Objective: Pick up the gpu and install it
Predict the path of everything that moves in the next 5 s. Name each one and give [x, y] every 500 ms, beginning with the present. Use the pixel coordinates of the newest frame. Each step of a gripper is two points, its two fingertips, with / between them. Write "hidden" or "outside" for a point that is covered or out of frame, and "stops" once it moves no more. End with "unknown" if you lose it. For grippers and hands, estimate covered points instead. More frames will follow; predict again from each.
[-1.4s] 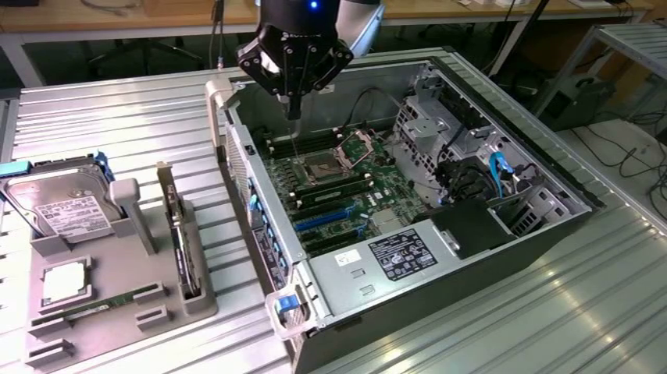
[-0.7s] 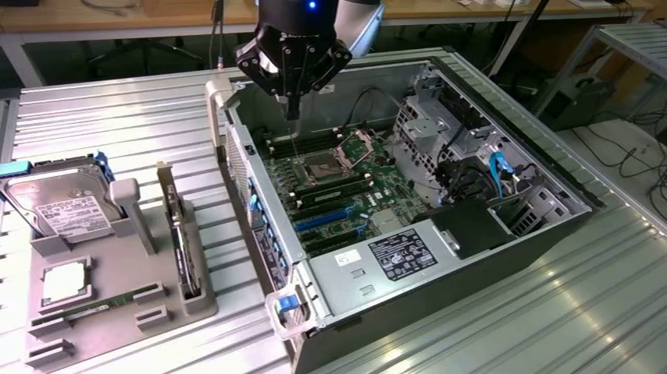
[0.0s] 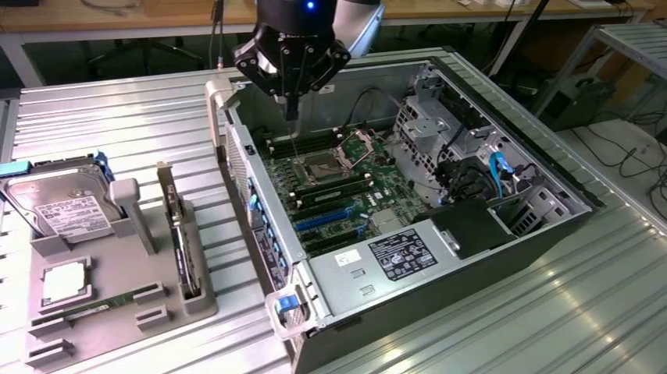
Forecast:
gripper: [290, 115]/[290, 115] [289, 116]/[289, 116] [289, 116]/[288, 116] [288, 116]/[287, 116] [287, 117]/[287, 117] [286, 117]/[286, 117] [285, 118]/[285, 118] [268, 132]/[267, 132] [266, 133]/[265, 133] [263, 135]/[263, 135] [260, 137]/[259, 137]

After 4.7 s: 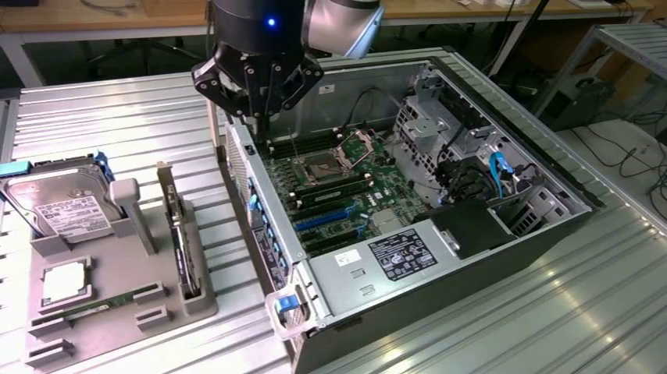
gripper: [262, 135]/[262, 136] [259, 137]/[258, 137] [256, 138]/[255, 138] [253, 138]/[253, 138] [251, 139]/[250, 139] [248, 140]/[248, 140] [245, 141]/[245, 141] [243, 141]/[242, 141] [241, 142]/[240, 142] stops

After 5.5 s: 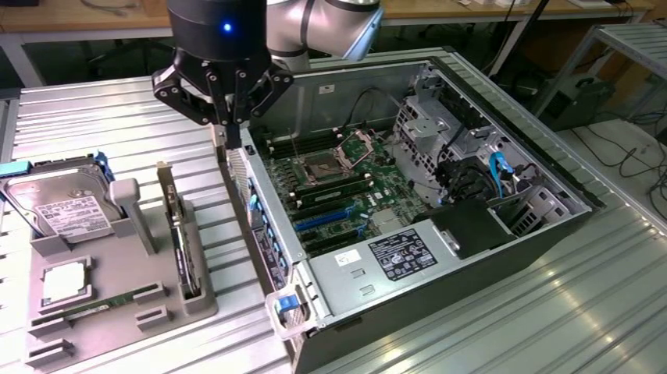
gripper: [233, 144]/[233, 144] [231, 144]/[231, 144] [227, 145]/[226, 145] [223, 147]/[222, 147] [220, 148]/[219, 148] [217, 148]/[217, 149] [214, 150]/[214, 150] [211, 151]/[211, 151] [209, 152]/[209, 152] stops

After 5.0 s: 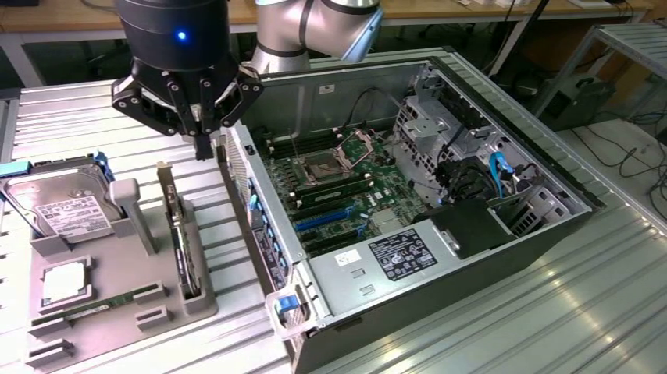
gripper: [205, 154]/[204, 154] [202, 155]/[201, 155] [199, 156]/[199, 156] [195, 158]/[194, 158] [189, 159]/[188, 159] [184, 161]/[183, 161] [179, 162]/[178, 162] [174, 164]/[173, 164] [168, 165]/[168, 165] [162, 167]/[162, 167] [154, 169]/[153, 169]

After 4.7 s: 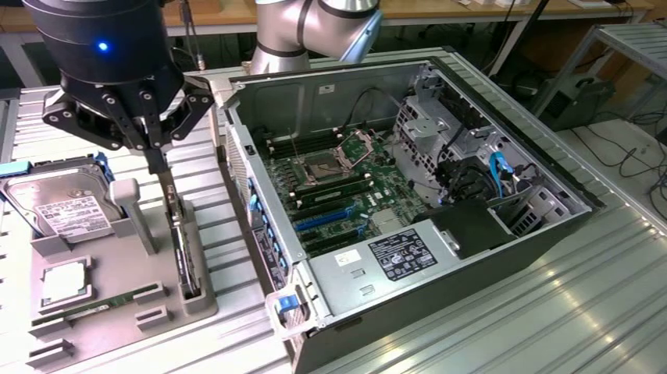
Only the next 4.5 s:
gripper: [158, 168]/[158, 168] [150, 170]/[150, 170] [146, 171]/[145, 171] [145, 171]/[145, 171] [145, 171]/[145, 171] [149, 171]/[141, 172] [162, 168]/[127, 174] [171, 165]/[116, 175] stops

